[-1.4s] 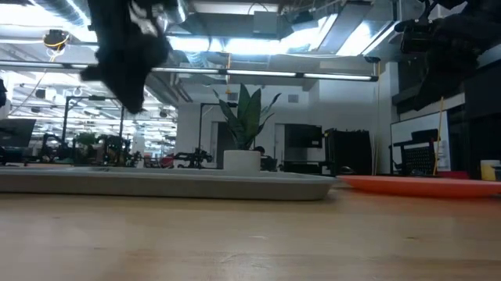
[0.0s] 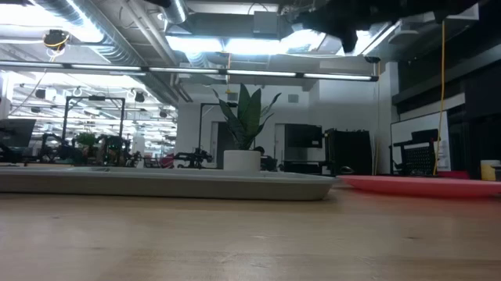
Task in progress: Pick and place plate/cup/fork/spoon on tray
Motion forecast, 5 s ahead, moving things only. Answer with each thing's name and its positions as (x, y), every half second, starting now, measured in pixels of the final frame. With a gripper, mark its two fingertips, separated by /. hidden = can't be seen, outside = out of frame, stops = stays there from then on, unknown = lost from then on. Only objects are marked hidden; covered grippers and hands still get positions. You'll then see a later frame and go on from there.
red plate: (423, 186) (423, 186) (423, 186) (423, 186) (423, 186) (422, 184) (420, 185) (418, 185) (419, 184) (374, 132) (267, 83)
robot's left gripper: (171, 6)/(172, 6) (172, 28)/(173, 28) (172, 34)/(173, 34) stops
robot's right gripper: (300, 16)/(300, 23) (323, 47)/(321, 52) (361, 93)/(358, 98) (377, 102)/(372, 106) (391, 154)/(388, 151) (403, 185)/(399, 179) (401, 184)/(397, 178) (420, 190)/(417, 183) (419, 184)/(419, 184) (376, 110)/(376, 110) (289, 43)/(289, 43)

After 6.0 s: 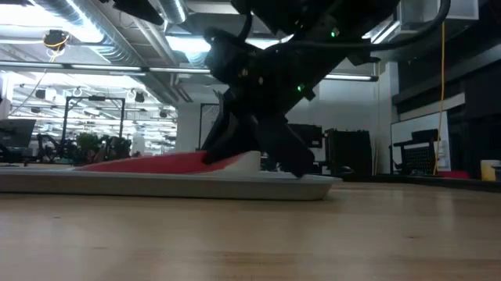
red plate: (159, 165) (157, 170) (155, 173) (154, 173) (155, 173) (155, 173) (160, 173) (166, 173) stops
robot's right gripper: (199, 150)/(197, 145) (203, 151)/(201, 145) (221, 140)/(220, 132) (170, 102)/(173, 102) (171, 108)/(174, 110) (200, 161)/(202, 161) (228, 172)/(230, 172) (220, 158)/(222, 158) (315, 140)/(314, 138) (493, 106)/(490, 104) outside

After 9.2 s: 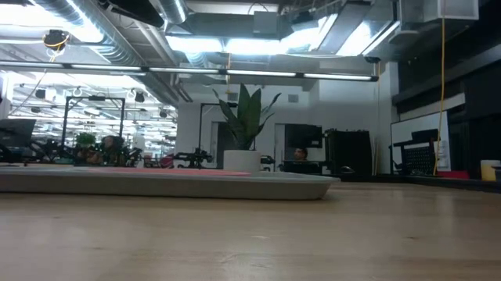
pale green cup: hidden hidden hidden hidden (474, 59) (335, 43) (262, 76) (236, 113) (246, 137) (248, 145) (257, 141)
robot's left gripper: (163, 25)/(165, 25) (163, 25)/(165, 25) (163, 25)/(165, 25) (163, 25)/(165, 25) (164, 25)/(165, 25) (164, 31)/(166, 31) (162, 34)/(163, 34) stops
robot's right gripper: outside outside outside outside outside outside (253, 85)/(253, 85) (250, 109)/(250, 109) (248, 127)/(248, 127) (248, 133)/(248, 133) (255, 125)/(255, 125)

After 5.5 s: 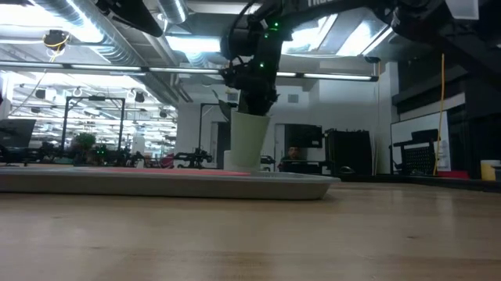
pale green cup: (248, 141) (252, 139) (255, 137) (258, 134) (247, 136) (245, 140) (248, 144) (251, 148) (247, 141) (254, 136) (264, 141)
robot's left gripper: (162, 36)/(163, 35) (162, 36)/(163, 35) (162, 36)/(163, 35) (160, 38)/(162, 37) (152, 48)/(153, 48) (168, 58)/(167, 58) (163, 103)/(161, 104) (166, 97)/(164, 98) stops
robot's right gripper: (248, 126)/(248, 126) (270, 108)/(270, 108) (259, 91)/(259, 91) (256, 121)/(256, 121) (246, 126)/(246, 126) (260, 113)/(260, 113) (271, 108)/(271, 108) (260, 132)/(260, 132) (250, 122)/(250, 122) (264, 123)/(264, 123) (266, 130)/(266, 130)

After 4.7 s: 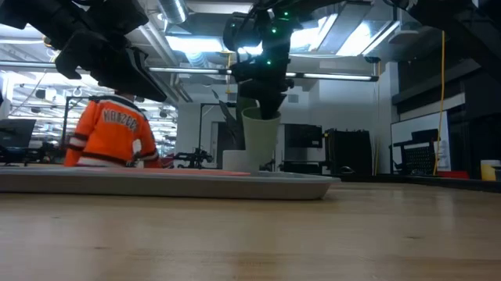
pale green cup: (261, 137) (266, 144) (266, 147) (258, 144) (249, 141) (244, 141) (246, 145) (253, 146) (254, 147) (253, 150) (254, 152)
robot's right gripper: (262, 121)/(262, 121) (268, 132)/(268, 132) (272, 133)/(272, 133) (277, 134)/(277, 134) (256, 125)/(256, 125) (246, 125)/(246, 125) (246, 128)/(246, 128) (258, 132)/(258, 132) (253, 132)/(253, 132) (252, 132)/(253, 132) (255, 134)/(257, 133)

